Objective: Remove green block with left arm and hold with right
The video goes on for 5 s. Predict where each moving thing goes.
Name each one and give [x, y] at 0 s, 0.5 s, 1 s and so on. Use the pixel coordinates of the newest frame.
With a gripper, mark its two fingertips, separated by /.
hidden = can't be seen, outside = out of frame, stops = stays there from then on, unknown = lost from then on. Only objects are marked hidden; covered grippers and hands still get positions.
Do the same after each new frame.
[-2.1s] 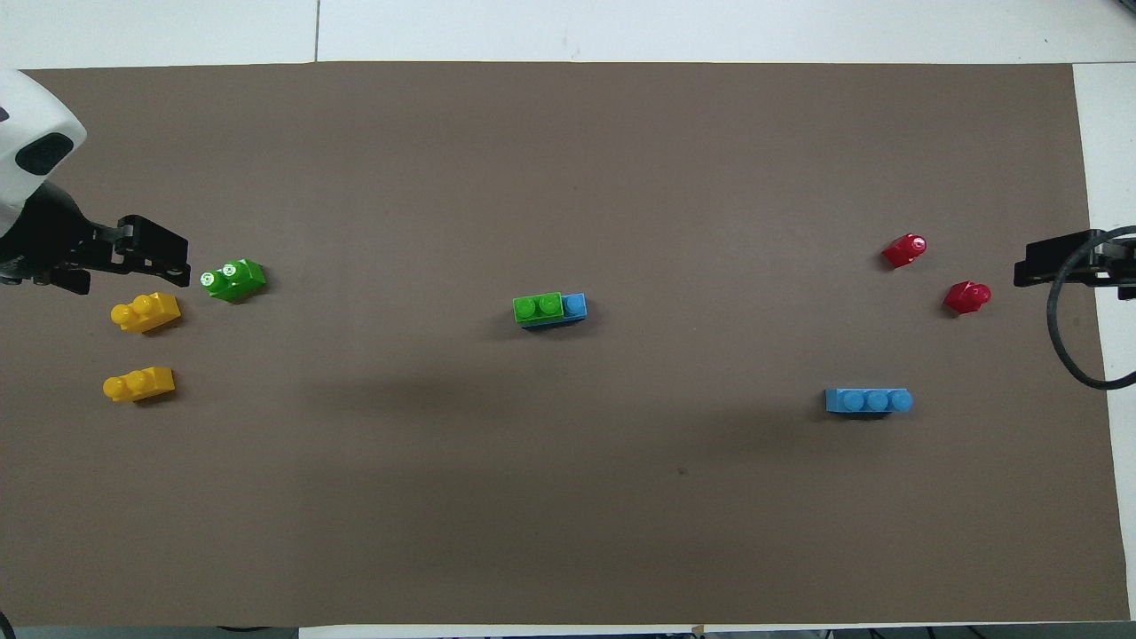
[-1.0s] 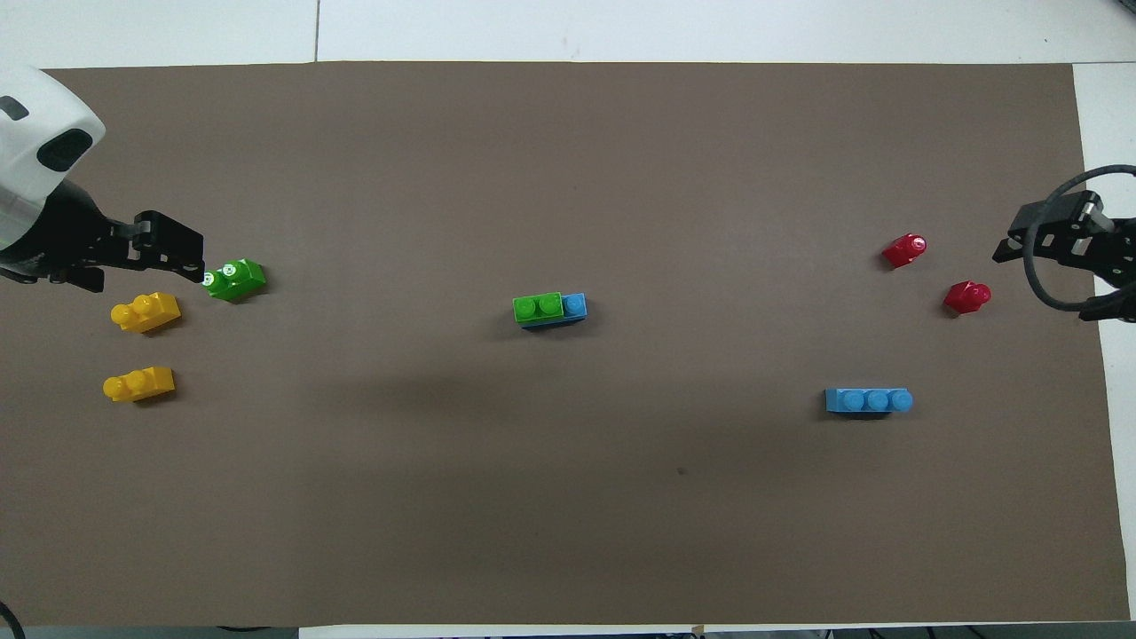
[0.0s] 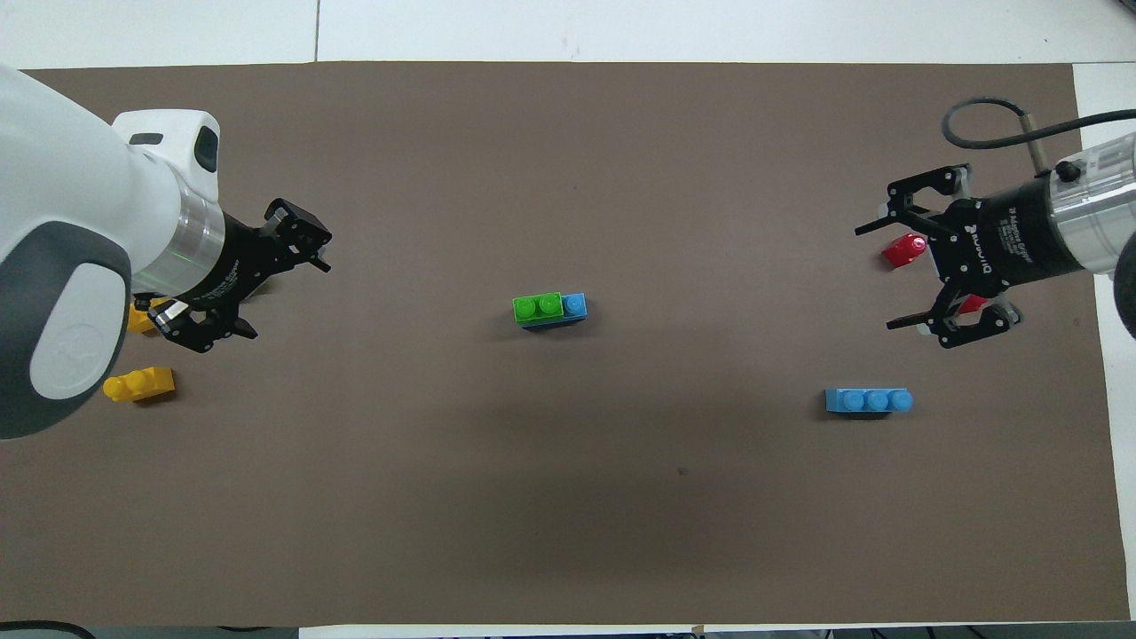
robot's left gripper: [318, 263]/[252, 326] [373, 255]/[343, 339] [432, 256]/[430, 338] [485, 273]/[494, 345] [505, 277]/[518, 343] [513, 280]/[528, 343] [514, 274]/[531, 337] [519, 276]/[536, 339] [523, 285]/[538, 347] stops
robot's right gripper: [889, 319]/[859, 234] [817, 308]/[794, 230] [726, 300]/[711, 225] [665, 310]/[653, 239] [630, 325]/[620, 256] [600, 332]/[591, 267] [588, 333]/[580, 269] [581, 336]/[573, 274] [577, 336]/[570, 276] [571, 319]/[568, 293] [568, 316]/[566, 294]

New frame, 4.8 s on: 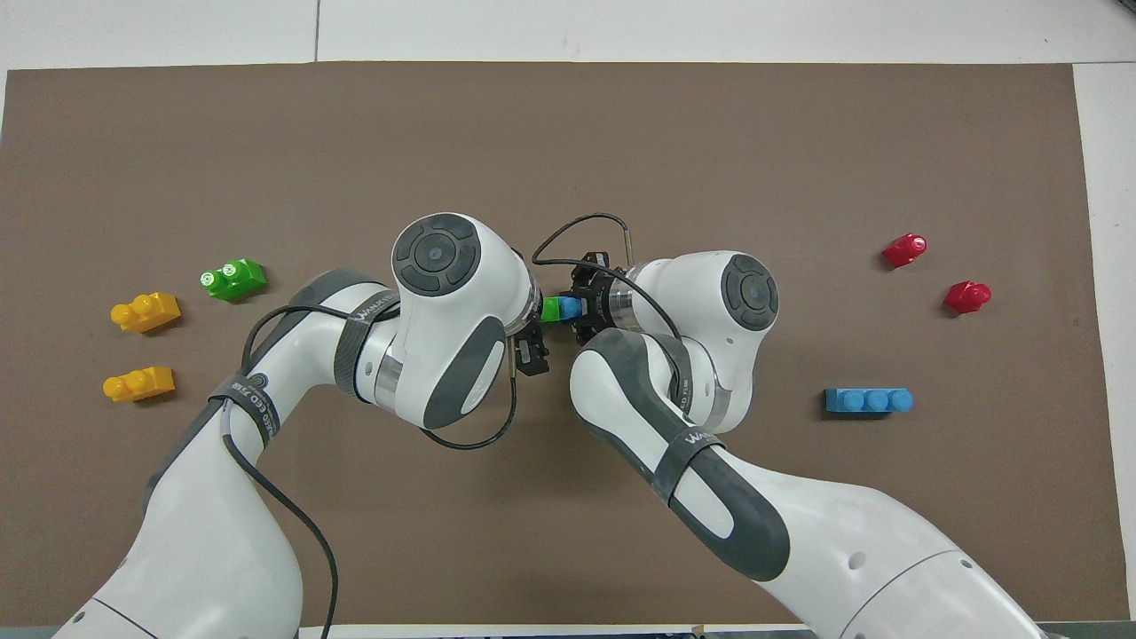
green block: [536, 311] [536, 309] [534, 303] [513, 304] [405, 324] [269, 351] [242, 375] [243, 380] [240, 371] stops
long blue block: [548, 312] [548, 311] [548, 311] [548, 311] [578, 279] [725, 245] [818, 266] [846, 293] [846, 306] stops
robot's left gripper: [523, 287]/[538, 348] [526, 295]/[532, 321] [525, 294]/[532, 319] [509, 290]/[514, 315] [403, 313]/[399, 340] [245, 327]/[227, 352] [249, 364]/[224, 376] [245, 364]/[219, 370] [246, 358]/[221, 362] [254, 361]/[228, 367] [259, 348]/[193, 361]
robot's right gripper: [567, 318]/[566, 295] [568, 317]/[566, 295] [567, 317]/[566, 295] [567, 317]/[566, 295] [580, 299]/[578, 276] [745, 245]/[743, 219] [833, 284]/[830, 260] [866, 304]/[863, 280] [860, 314]/[858, 291] stops

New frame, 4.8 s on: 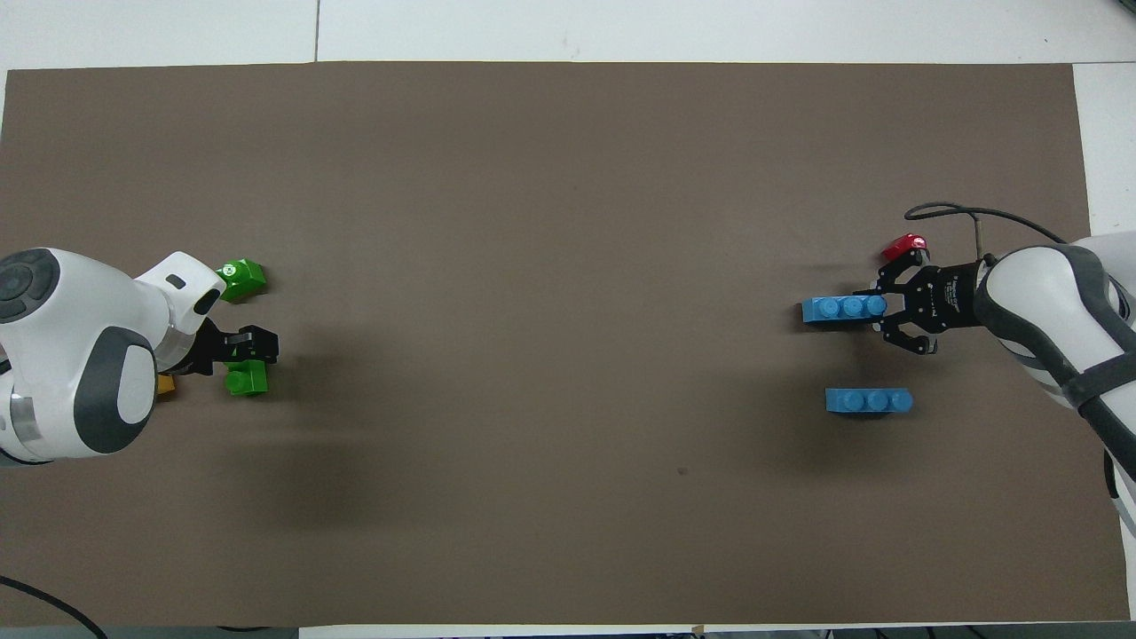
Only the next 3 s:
robot's left gripper: [265, 354]/[209, 365] [240, 336]/[169, 349] [186, 293]/[100, 308] [168, 289]/[78, 291] [185, 285]/[94, 283] [162, 271]/[69, 271] [172, 268]/[78, 267]
robot's right gripper: [859, 318]/[857, 295] [857, 319]/[855, 295] [867, 323]/[863, 271] [939, 298]/[925, 227] [1042, 275]/[983, 218] [1133, 296]/[1041, 278] outside/[1057, 286]

